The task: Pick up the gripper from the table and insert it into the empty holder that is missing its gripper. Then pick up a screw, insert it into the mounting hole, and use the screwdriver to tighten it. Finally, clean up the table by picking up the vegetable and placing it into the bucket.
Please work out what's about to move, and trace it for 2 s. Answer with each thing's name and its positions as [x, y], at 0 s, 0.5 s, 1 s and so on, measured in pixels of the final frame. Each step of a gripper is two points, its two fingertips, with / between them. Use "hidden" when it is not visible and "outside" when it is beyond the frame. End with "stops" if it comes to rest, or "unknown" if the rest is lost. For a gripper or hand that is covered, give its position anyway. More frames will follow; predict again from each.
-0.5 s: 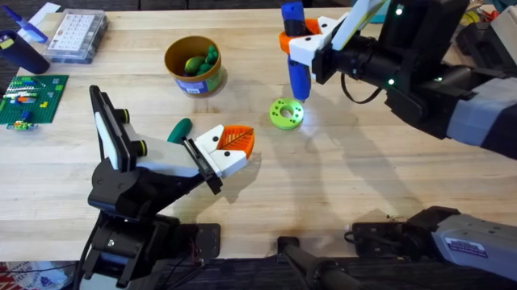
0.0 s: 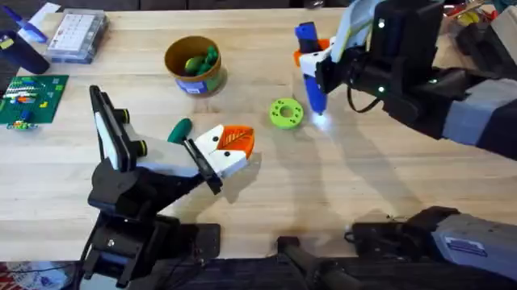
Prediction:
blue electric screwdriver: [312, 68] [336, 90] hidden hidden hidden
right gripper: [295, 56]/[305, 47] [315, 90]/[319, 80] [319, 96]/[322, 85] [314, 107]/[317, 72] [310, 114]/[314, 64]

